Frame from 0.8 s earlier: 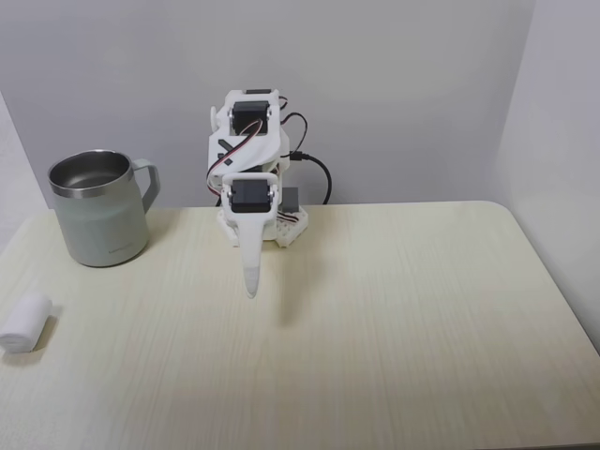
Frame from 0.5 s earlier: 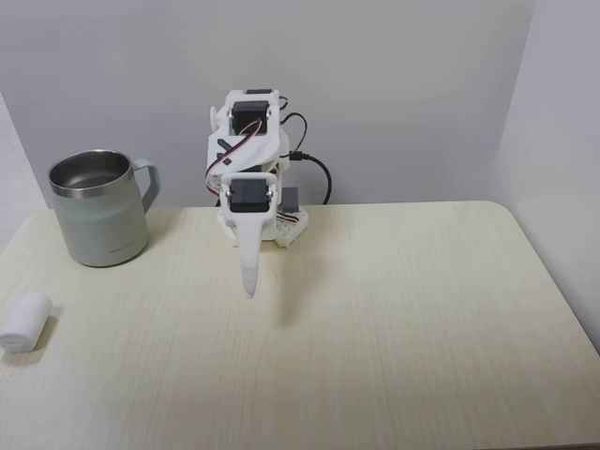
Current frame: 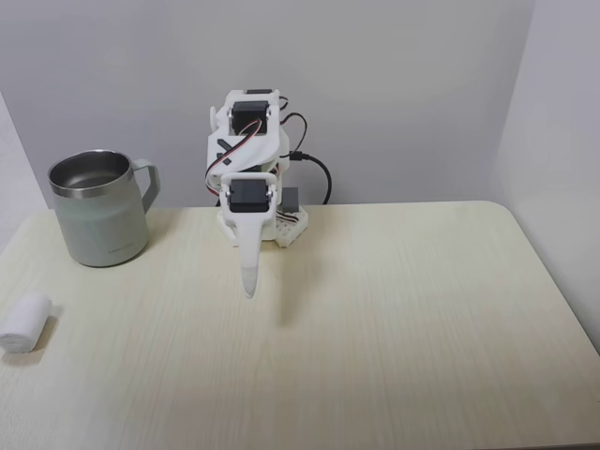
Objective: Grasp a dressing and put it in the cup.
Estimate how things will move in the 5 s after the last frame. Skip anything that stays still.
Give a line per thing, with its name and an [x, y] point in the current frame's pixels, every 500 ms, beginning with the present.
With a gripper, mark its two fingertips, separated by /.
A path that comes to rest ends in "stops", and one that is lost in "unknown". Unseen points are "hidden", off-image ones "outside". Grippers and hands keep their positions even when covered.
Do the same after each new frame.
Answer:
white dressing roll: [25, 323] [25, 323] [25, 323] [25, 323] [22, 323] [20, 319] [28, 310] [38, 293] [50, 241] [61, 190] [73, 155]
white robot gripper: [249, 297]/[250, 292] [201, 226]/[204, 223] [90, 201]/[120, 209] [0, 234]/[45, 249] [0, 296]/[35, 303] [4, 319]/[40, 322] [13, 316]/[48, 318] [23, 304]/[56, 304] [35, 252]/[66, 252] [47, 200]/[77, 200] [59, 163]/[88, 163]

